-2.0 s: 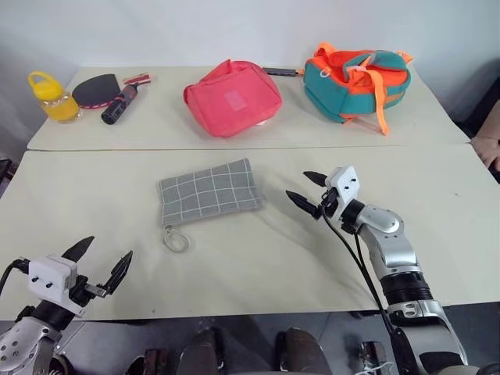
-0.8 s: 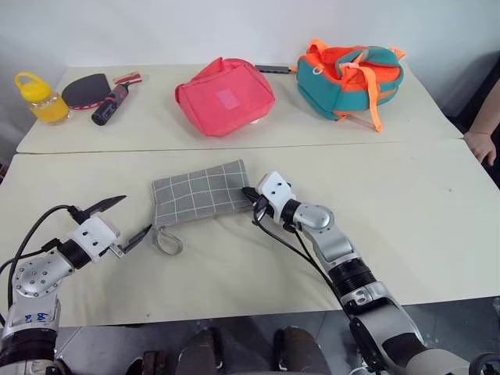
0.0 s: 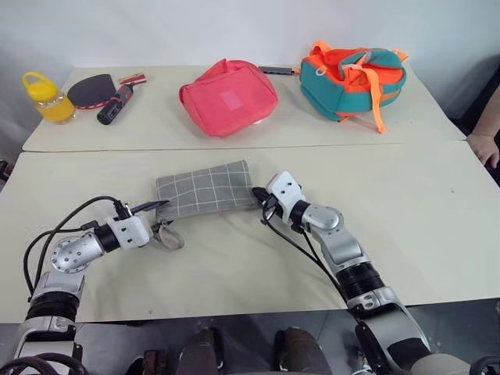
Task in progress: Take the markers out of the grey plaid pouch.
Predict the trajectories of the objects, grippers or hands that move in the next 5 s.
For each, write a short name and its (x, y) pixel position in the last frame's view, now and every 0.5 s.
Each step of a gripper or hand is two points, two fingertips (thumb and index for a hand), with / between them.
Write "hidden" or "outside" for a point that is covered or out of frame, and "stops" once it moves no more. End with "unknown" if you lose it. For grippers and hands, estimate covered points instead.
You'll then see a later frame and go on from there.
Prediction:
grey plaid pouch: (206, 192) (214, 185) (238, 193) (240, 193) (242, 193) (241, 195) (242, 194) (262, 187) (266, 186) (265, 186) (259, 193)
left gripper: (170, 201)/(173, 221) (180, 203)/(177, 211) (203, 203)/(198, 213) (200, 195)/(204, 212) (198, 187)/(209, 211) (201, 193)/(211, 216) (206, 205)/(209, 211) (230, 203)/(230, 209) (236, 203)/(236, 209) (236, 205)/(236, 211) (225, 205)/(223, 213)
right gripper: (252, 190)/(255, 187) (245, 193)/(255, 167) (248, 220)/(248, 194) (257, 209)/(255, 192) (266, 199)/(262, 191) (266, 201)/(262, 193) (266, 198)/(262, 189) (281, 187)/(293, 162) (252, 238)/(265, 220) (241, 223)/(246, 216) (295, 206)/(298, 203)
human hand: (482, 166)/(495, 168) (484, 165)/(496, 167) (479, 162)/(491, 165) (479, 162)/(491, 165) (479, 162)/(491, 165) (479, 162)/(491, 166) (478, 162)/(491, 165) (487, 167)/(498, 171) (496, 178)/(498, 182) outside outside

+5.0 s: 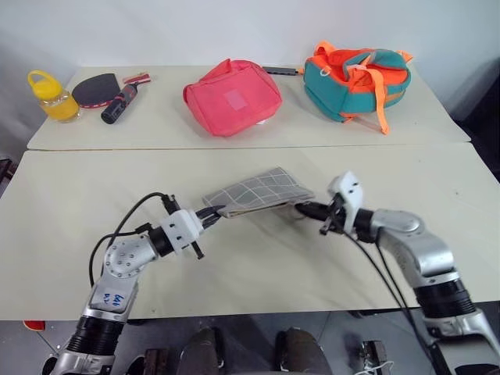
grey plaid pouch: (259, 193) (255, 191) (253, 187) (253, 189) (253, 194) (269, 194) (284, 195) (289, 197) (288, 195) (287, 193) (280, 190)
left gripper: (225, 205)/(223, 213) (216, 204)/(216, 211) (212, 198)/(214, 205) (212, 202)/(215, 208) (220, 207)/(219, 214) (229, 205)/(230, 211) (239, 203)/(241, 208) (246, 204)/(247, 209) (246, 204)/(248, 208) (247, 204)/(249, 208) (237, 199)/(239, 203)
right gripper: (295, 206)/(298, 203) (305, 210)/(316, 195) (280, 174)/(284, 166) (266, 195)/(269, 191) (262, 205)/(270, 190) (270, 204)/(274, 191) (278, 204)/(277, 192) (279, 204)/(277, 195) (283, 201)/(281, 193) (286, 198)/(284, 192) (278, 195)/(277, 188)

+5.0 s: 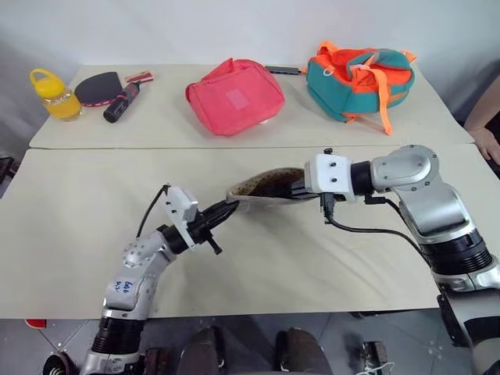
grey plaid pouch: (280, 190) (289, 191) (297, 195) (284, 189) (256, 185) (267, 184) (270, 184) (275, 183) (284, 183) (305, 194) (301, 204)
black marker with red cap: hidden hidden hidden (292, 188) (308, 115) (354, 184) (352, 184) (355, 183) hidden hidden hidden
left gripper: (237, 199)/(239, 203) (248, 204)/(251, 208) (252, 203)/(254, 209) (243, 199)/(245, 203) (214, 195)/(216, 198) (224, 198)/(227, 202) (227, 200)/(229, 203) (232, 197)/(234, 201) (243, 196)/(245, 201) (267, 205)/(270, 211) (260, 216)/(262, 220)
right gripper: (278, 195)/(277, 188) (275, 203)/(273, 191) (273, 203)/(272, 197) (281, 193)/(281, 185) (302, 121)/(308, 105) (341, 188)/(341, 181) (340, 201)/(342, 177) (316, 149)/(318, 136) (278, 189)/(278, 182) (291, 202)/(290, 192) (292, 209)/(291, 199)
human hand: (487, 159)/(498, 164) (484, 157)/(498, 163) (484, 157)/(498, 163) (487, 159)/(498, 165) outside (477, 151)/(492, 157) (479, 152)/(493, 158) outside (487, 157)/(498, 163) stops

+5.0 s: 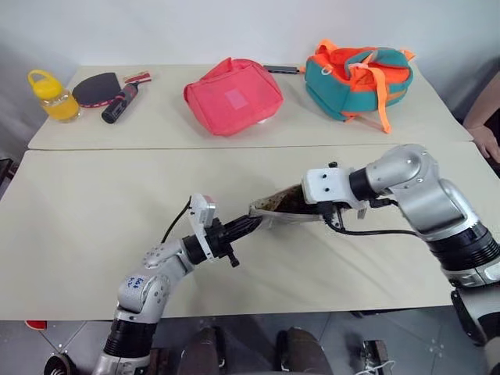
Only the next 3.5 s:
grey plaid pouch: (301, 204) (293, 201) (293, 202) (293, 203) (295, 200) (302, 197) (242, 167) (225, 170)
mint green marker: hidden hidden hidden hidden hidden (295, 187) (316, 191) (333, 200)
left gripper: (260, 216)/(262, 220) (259, 209)/(260, 213) (259, 210)/(261, 214) (259, 212)/(261, 215) (259, 210)/(261, 214) (259, 209)/(261, 213) (204, 181)/(207, 185) (201, 190)/(203, 195)
right gripper: (292, 209)/(291, 199) (281, 207)/(281, 195) (279, 211)/(279, 199) (277, 213)/(276, 205) (280, 207)/(279, 201) (291, 191)/(288, 177) (311, 196)/(312, 182) (326, 206)/(326, 193)

